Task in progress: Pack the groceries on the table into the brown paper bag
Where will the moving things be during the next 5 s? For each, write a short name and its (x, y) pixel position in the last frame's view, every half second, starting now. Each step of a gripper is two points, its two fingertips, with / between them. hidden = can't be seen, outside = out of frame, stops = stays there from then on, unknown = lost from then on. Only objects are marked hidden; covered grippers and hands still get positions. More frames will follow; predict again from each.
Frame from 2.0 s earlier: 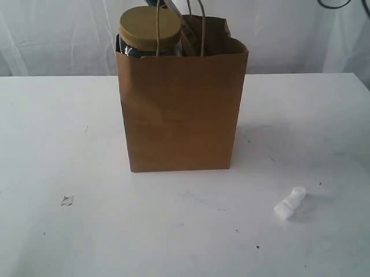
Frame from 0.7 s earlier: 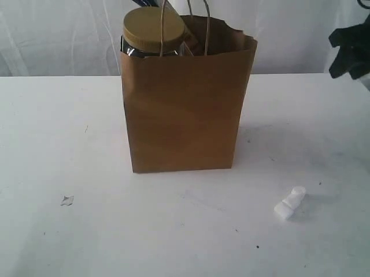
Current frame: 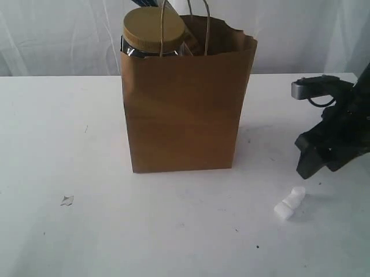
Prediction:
white marshmallow: (298, 193) (298, 193) (299, 194) (299, 191) (300, 162) (304, 103) (308, 56) hidden (201, 13) (207, 32) (217, 44)
white marshmallow: (292, 201) (292, 201) (294, 203) (297, 201) (299, 174) (302, 116) (303, 69) hidden (203, 28) (208, 45) (218, 55)
robot's right gripper: (302, 173)/(329, 166) (291, 198)/(317, 194) (289, 195)/(311, 192) (300, 197)/(303, 197) (301, 183)/(303, 183) (309, 101)/(311, 101) (295, 29)/(296, 29) outside (207, 18)/(208, 17) (204, 26)/(214, 20) (215, 45)/(226, 35)

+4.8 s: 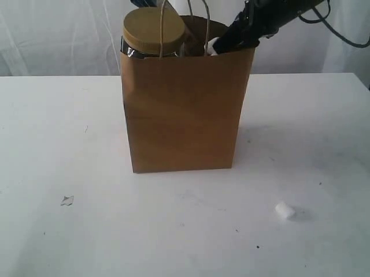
white marshmallow: (215, 45) (219, 42) (232, 32) (249, 26) (239, 20) hidden hidden hidden hidden hidden hidden
white marshmallow: (214, 56) (223, 54) (237, 45) (249, 40) (245, 36) hidden hidden hidden hidden hidden hidden
robot's right gripper: (217, 50)/(226, 38) (224, 44)/(235, 33) (243, 35)/(254, 22) (258, 29)/(272, 16) (245, 20)/(260, 10) (237, 41)/(252, 34) (265, 26)/(281, 15) (365, 40)/(369, 39) (308, 174)/(315, 172) (275, 206)/(299, 193) (272, 217)/(289, 206)

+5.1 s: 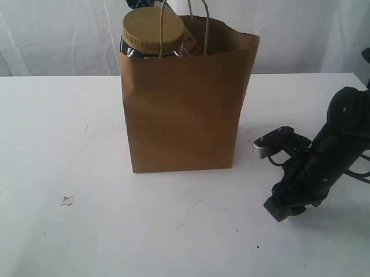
white marshmallow: hidden hidden (299, 209) hidden hidden hidden (211, 13) (194, 29) hidden hidden hidden
robot's right gripper: (275, 217)/(289, 207) (285, 216)/(288, 213) (288, 205)/(289, 205) (347, 176)/(348, 176) (297, 11)/(299, 11) outside (214, 20)/(215, 20) (197, 36)/(225, 21) (190, 26)/(218, 16) (256, 21)/(275, 7) outside

